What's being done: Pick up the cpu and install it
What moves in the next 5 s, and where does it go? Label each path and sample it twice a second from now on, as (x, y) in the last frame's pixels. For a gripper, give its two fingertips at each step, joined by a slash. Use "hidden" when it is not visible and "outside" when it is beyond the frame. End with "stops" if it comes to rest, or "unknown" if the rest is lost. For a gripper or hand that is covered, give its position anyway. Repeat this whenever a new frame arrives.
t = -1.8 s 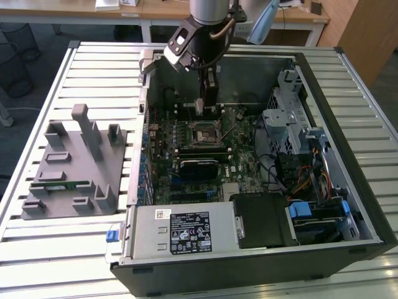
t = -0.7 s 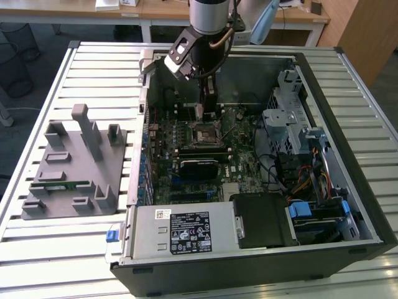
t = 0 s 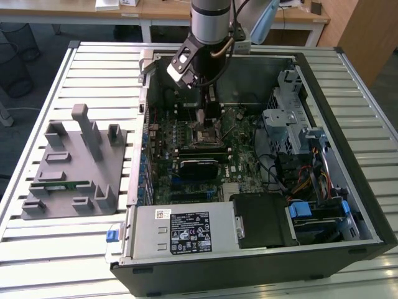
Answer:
square silver CPU: (206, 117) (206, 119) (206, 121) (206, 123) (206, 125) (206, 126) (206, 127) (206, 128) stops
black robot gripper: (208, 125)/(207, 111) (208, 127)/(207, 113) (208, 129)/(207, 115) (207, 131)/(207, 117) (207, 133)/(206, 119) (207, 134)/(206, 119) (207, 135)/(206, 121) (207, 136)/(206, 122) stops

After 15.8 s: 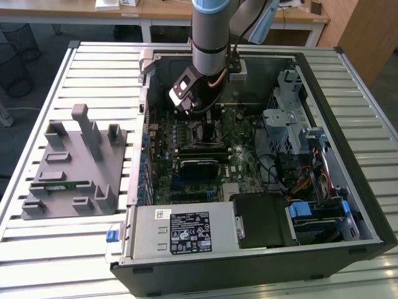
black robot gripper: (206, 141)/(206, 125) (206, 139)/(206, 126) (206, 137)/(206, 126) (206, 134)/(206, 126) (206, 132)/(206, 126) (206, 131)/(206, 126) (206, 130)/(206, 126) (206, 130)/(206, 125) (207, 128)/(207, 123) (207, 125)/(207, 121) (207, 121)/(207, 117)

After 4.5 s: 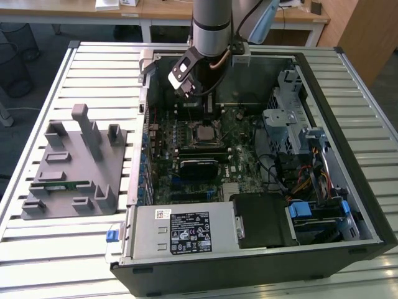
black robot gripper: (207, 125)/(207, 121) (207, 121)/(207, 117) (208, 118)/(208, 114) (208, 116)/(208, 112) (208, 116)/(208, 111) (214, 115)/(214, 111) (218, 113)/(218, 108) (226, 114)/(226, 109) (232, 114)/(232, 110) (235, 114)/(235, 110) (238, 114)/(238, 110)

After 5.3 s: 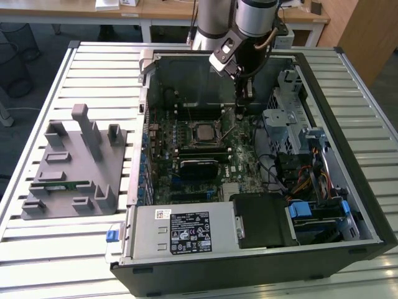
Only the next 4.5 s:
metal CPU socket load plate: (227, 123) (225, 123) (223, 123) (222, 122) (220, 122) (212, 127) (206, 131) stops
black robot gripper: (240, 114)/(239, 110) (237, 115)/(236, 111) (234, 116)/(233, 112) (231, 118)/(230, 113) (228, 119)/(227, 114) (222, 120)/(221, 115) (215, 121)/(215, 116) (210, 122)/(210, 118) (205, 125)/(205, 120) (201, 127)/(201, 123)

